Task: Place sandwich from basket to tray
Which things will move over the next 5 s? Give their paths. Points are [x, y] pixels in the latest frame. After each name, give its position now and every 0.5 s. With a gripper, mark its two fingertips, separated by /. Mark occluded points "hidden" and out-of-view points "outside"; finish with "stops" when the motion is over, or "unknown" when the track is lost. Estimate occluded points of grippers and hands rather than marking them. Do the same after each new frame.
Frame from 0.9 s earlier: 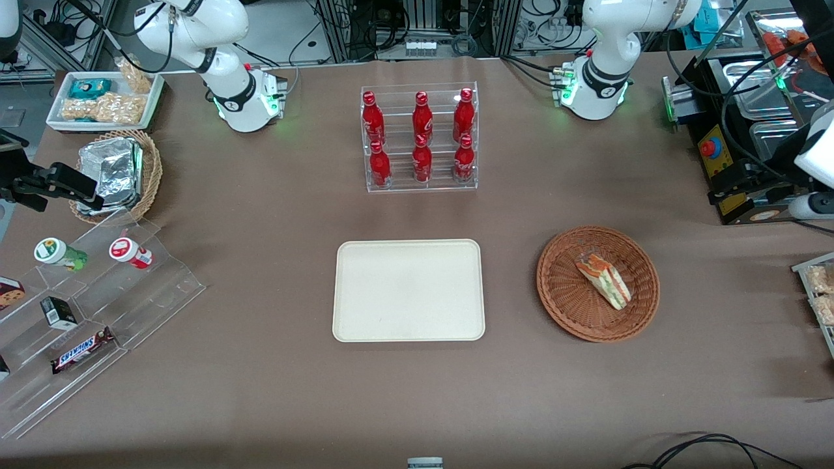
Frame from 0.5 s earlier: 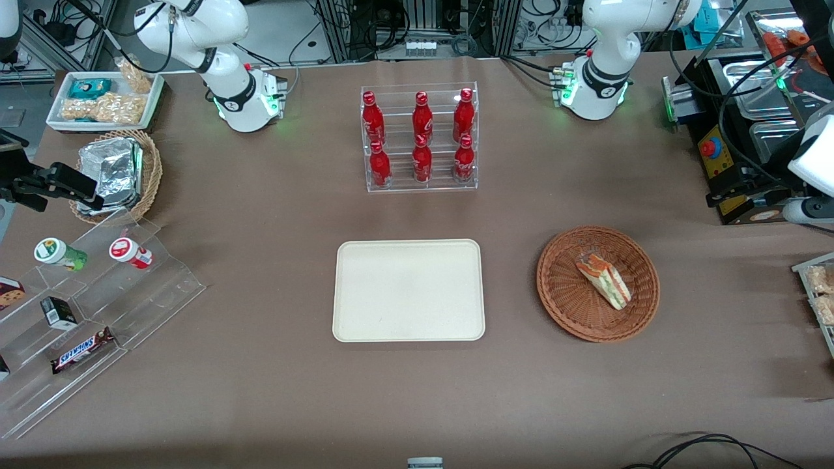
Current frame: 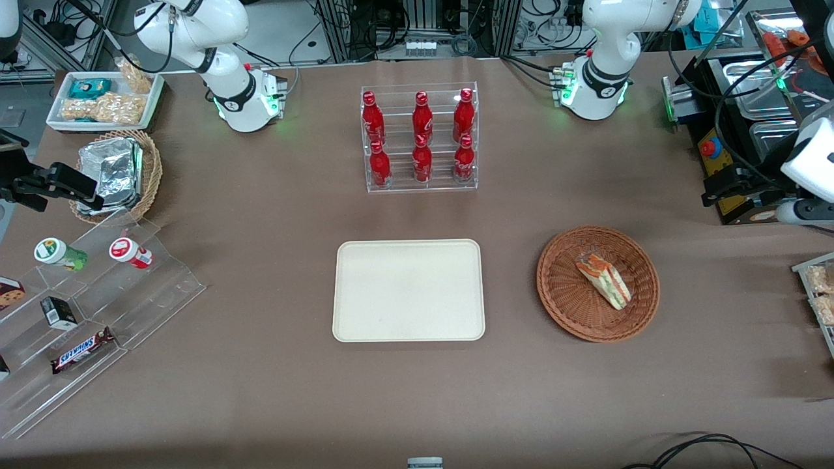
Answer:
wrapped triangular sandwich: [605, 281] [605, 281] [605, 281] [605, 281] [605, 281] [599, 274] [507, 292] [431, 298] [410, 292] stops
gripper: [705, 202]/[758, 201] [659, 228]/[705, 228] [611, 271]/[645, 254] [603, 285]/[625, 259] [588, 280]/[600, 263] [593, 263]/[598, 259] [504, 272]/[510, 270] [414, 278]/[420, 278] [406, 270]/[411, 270] [401, 271]/[406, 270] [396, 274]/[409, 273]

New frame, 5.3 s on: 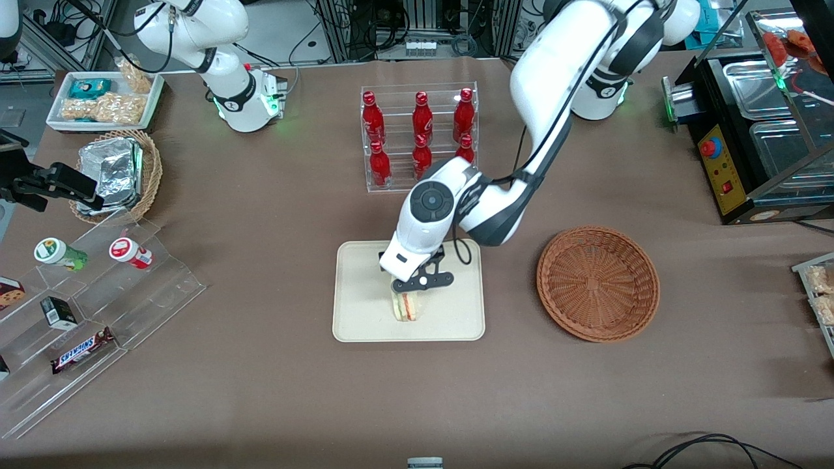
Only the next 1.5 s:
gripper: [393, 271]/[420, 267] [430, 242]/[473, 233] [529, 247]/[571, 229] [625, 221]/[672, 207]

